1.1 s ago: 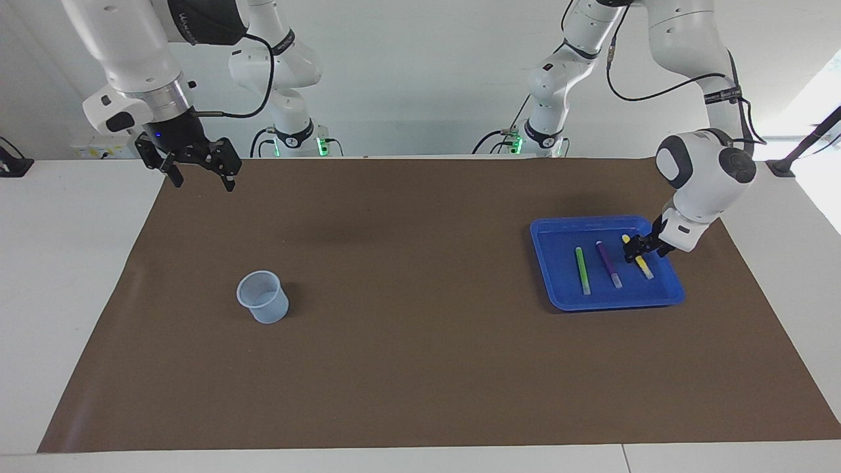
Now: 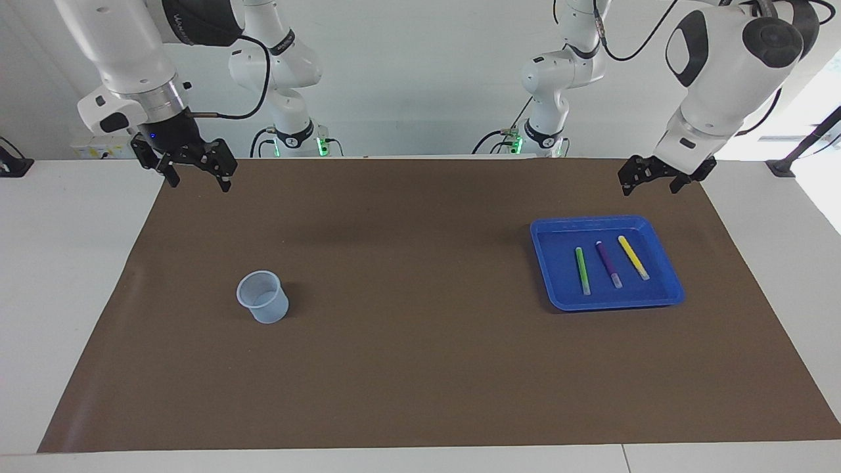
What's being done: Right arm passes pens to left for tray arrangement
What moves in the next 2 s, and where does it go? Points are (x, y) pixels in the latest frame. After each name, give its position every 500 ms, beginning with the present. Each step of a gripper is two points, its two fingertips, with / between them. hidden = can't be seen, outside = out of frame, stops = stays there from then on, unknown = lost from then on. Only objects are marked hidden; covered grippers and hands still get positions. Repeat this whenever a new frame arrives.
robot's left gripper: (627, 180)/(670, 177) (622, 173)/(664, 169) (623, 163)/(666, 160) (625, 165)/(668, 162) (630, 168)/(673, 164)

